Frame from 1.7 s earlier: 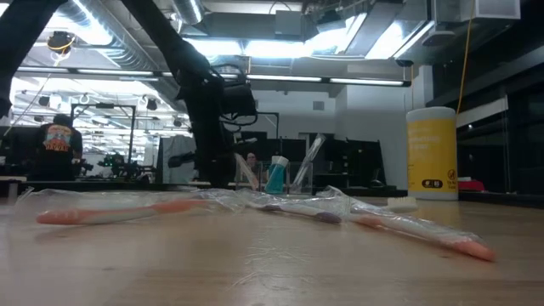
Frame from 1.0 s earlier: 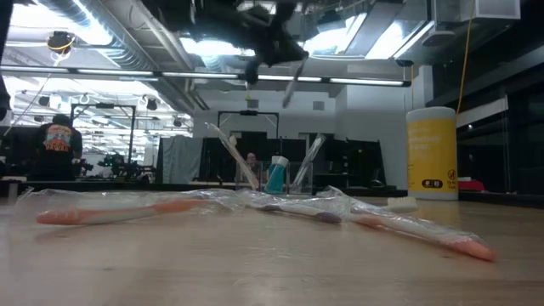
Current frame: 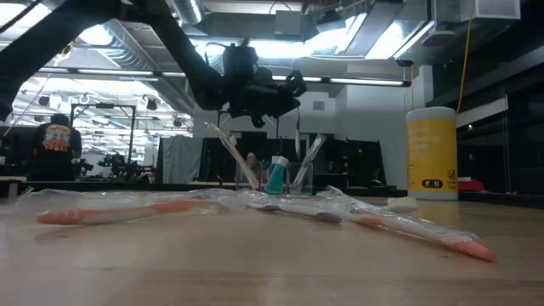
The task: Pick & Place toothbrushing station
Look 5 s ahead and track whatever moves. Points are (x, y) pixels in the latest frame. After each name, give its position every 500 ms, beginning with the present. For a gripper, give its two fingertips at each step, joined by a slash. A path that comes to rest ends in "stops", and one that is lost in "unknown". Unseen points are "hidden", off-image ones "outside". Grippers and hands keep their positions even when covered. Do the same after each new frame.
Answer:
wrapped purple toothbrush: (298, 132) (301, 146) (305, 160) stops
wrapped purple toothbrush: (226, 198) (226, 198) (226, 198) (226, 198) (226, 198) (226, 198) (226, 198) (257, 165) (304, 122) (302, 137) (297, 154)
robot's left gripper: (300, 105)/(300, 104) (296, 115)/(299, 113) (301, 113)/(308, 107) (276, 107)/(285, 102) (190, 154)/(204, 151) (203, 175)/(218, 170) (208, 197)/(221, 193) (245, 192)/(246, 191) (283, 80)/(284, 80) (303, 98)/(304, 98) (297, 130)/(299, 129)

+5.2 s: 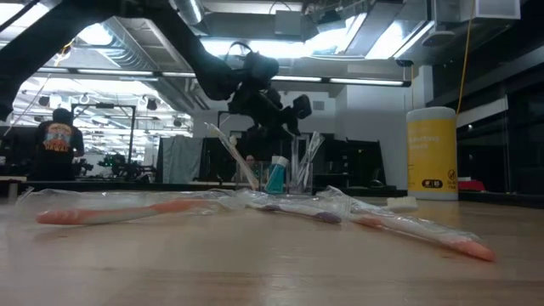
wrapped purple toothbrush: (291, 208) (291, 208) (291, 208) (291, 208) (289, 207) (287, 205) (284, 186) (285, 136) (295, 116) (304, 127) (303, 148)
robot's left gripper: (296, 138)/(302, 135) (285, 134)/(297, 126) (222, 131)/(238, 124) (217, 167)/(238, 155) (240, 202)/(262, 189) (248, 215)/(260, 208) (262, 205)/(262, 204) (286, 119)/(286, 119) (280, 96)/(280, 96) (303, 108)/(303, 108) (301, 129)/(301, 129)

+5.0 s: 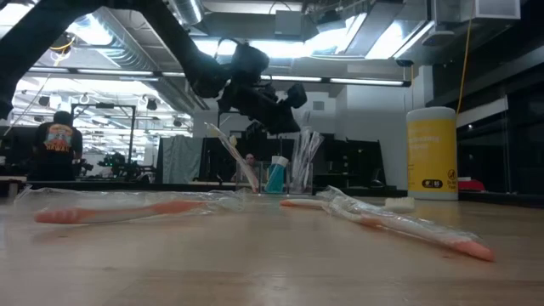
wrapped purple toothbrush: hidden hidden hidden hidden hidden hidden hidden hidden (143, 111) (274, 93) (282, 119)
robot's left gripper: (301, 129)/(301, 129) (295, 139)/(301, 133) (306, 108)/(310, 98) (172, 170)/(174, 168) (5, 91)/outside outside outside outside (250, 56)/(250, 56) (275, 73)/(275, 73) (304, 102)/(304, 101)

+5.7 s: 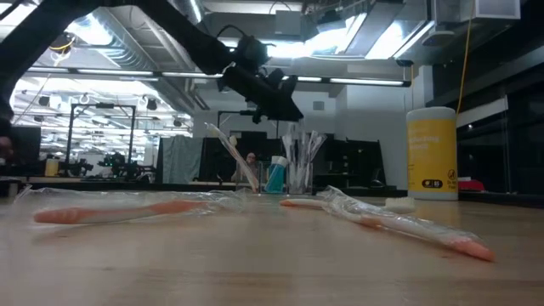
unwrapped orange toothbrush: (348, 205) (348, 205) (348, 205) (348, 205) (348, 205) (352, 205) (363, 196) (376, 184) (373, 193) stops
robot's left gripper: (301, 118)/(304, 116) (307, 85)/(309, 76) (341, 117)/(334, 115) (355, 164)/(349, 162) (393, 182)/(391, 181) (378, 216)/(375, 217) (367, 207)/(367, 207) (343, 74)/(343, 74) (310, 99)/(310, 99) (248, 55)/(248, 55) (220, 7)/(224, 1)
robot's right gripper: outside outside outside outside outside outside outside outside outside outside (417, 100)/(430, 107)

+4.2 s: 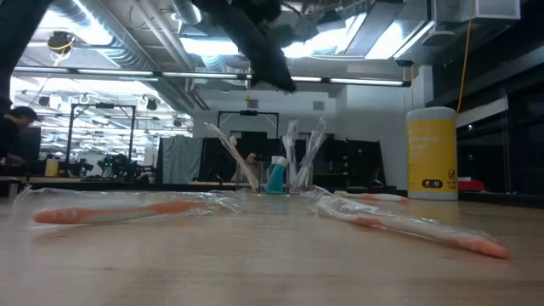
unwrapped orange toothbrush: (371, 196) (372, 196) (372, 196) (372, 196) (371, 196) (371, 196) (371, 196) (360, 190) (333, 173) (312, 119) (294, 56)
robot's left gripper: (294, 91)/(294, 91) (232, 29)/(233, 28) outside outside outside outside outside outside outside (159, 30)/(168, 16) (238, 27)/(242, 2)
robot's right gripper: outside (409, 45)/(419, 55) (412, 146)/(426, 153) (402, 181)/(412, 181) (386, 202)/(396, 201) (368, 180)/(377, 178) (381, 186)/(390, 185) (383, 205)/(392, 205) (366, 198)/(367, 199) (304, 55)/(304, 57) (291, 21)/(292, 23)

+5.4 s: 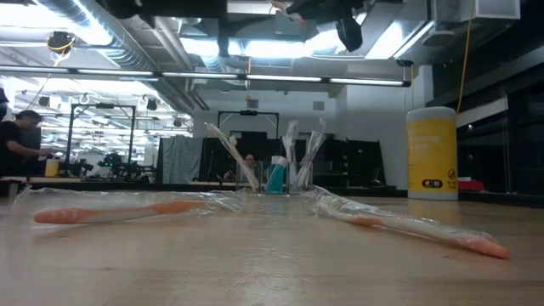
unwrapped orange toothbrush: (279, 6) hidden hidden (245, 86) (248, 125) (249, 151) (248, 161) stops
wrapped orange toothbrush: (406, 224) (406, 224) (406, 224) (406, 224) (406, 224) (406, 224) (406, 224) (406, 224) (406, 224) (406, 224) (341, 170)
robot's left gripper: (270, 17)/outside outside (252, 16)/(252, 15) (248, 49)/(248, 48) (253, 109)/(253, 108) (255, 135)/(260, 132) (242, 92)/(252, 84) (193, 61)/(200, 53) (171, 43)/(177, 32) (171, 37)/(176, 26) (156, 35)/(161, 23)
robot's right gripper: (289, 15)/(289, 17) (287, 9)/(287, 11) outside outside outside outside outside (362, 35)/(368, 50) (334, 139)/(347, 151) (345, 179)/(362, 190) (326, 212)/(327, 213)

